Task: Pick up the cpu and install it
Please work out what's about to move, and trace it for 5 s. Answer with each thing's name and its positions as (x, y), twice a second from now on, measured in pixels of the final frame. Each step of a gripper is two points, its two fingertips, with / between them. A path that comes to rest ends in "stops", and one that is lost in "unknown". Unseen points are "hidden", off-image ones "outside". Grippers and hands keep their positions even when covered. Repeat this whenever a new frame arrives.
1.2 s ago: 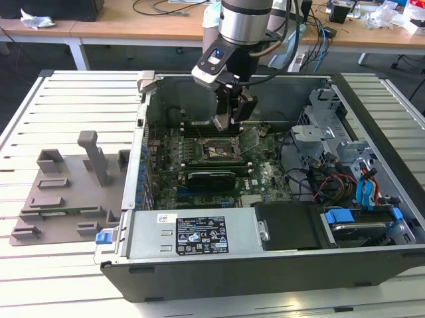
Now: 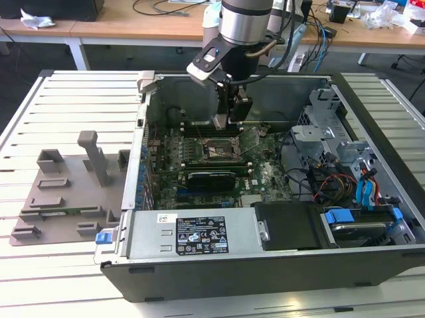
square silver CPU chip: (223, 121) (223, 123) (223, 124) (223, 125) (222, 127) (222, 129) (222, 130) stops
gripper: (229, 130)/(223, 116) (227, 130)/(224, 116) (227, 130)/(224, 116) (227, 133)/(223, 119) (227, 135)/(223, 121) (226, 137)/(223, 123) (226, 139)/(223, 125) stops

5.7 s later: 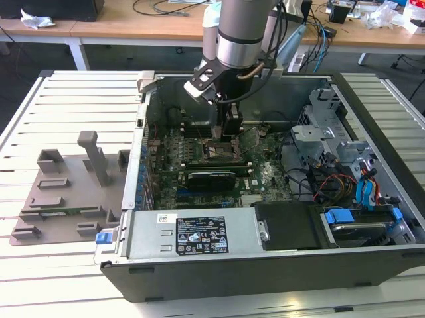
square silver CPU chip: (221, 133) (221, 135) (220, 136) (220, 137) (220, 139) (220, 141) (220, 142) (219, 144) (219, 146) stops
gripper: (224, 142)/(221, 128) (224, 143)/(221, 129) (224, 144)/(221, 131) (224, 145)/(221, 131) (223, 147)/(220, 134) (223, 149)/(220, 135) (223, 150)/(220, 136) (222, 152)/(219, 138) (221, 155)/(218, 141) stops

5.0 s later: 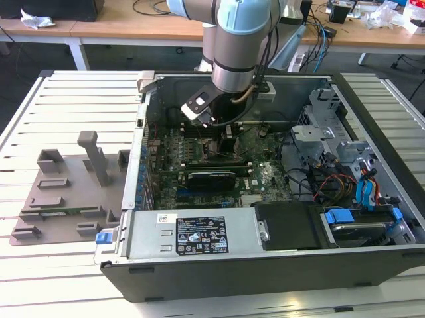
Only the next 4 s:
gripper: (220, 157)/(218, 143) (221, 157)/(218, 144) (220, 157)/(218, 144) (221, 158)/(218, 142) (221, 158)/(218, 142) (221, 156)/(218, 139) (220, 147)/(219, 141) (220, 141)/(220, 141) (221, 137)/(221, 137)

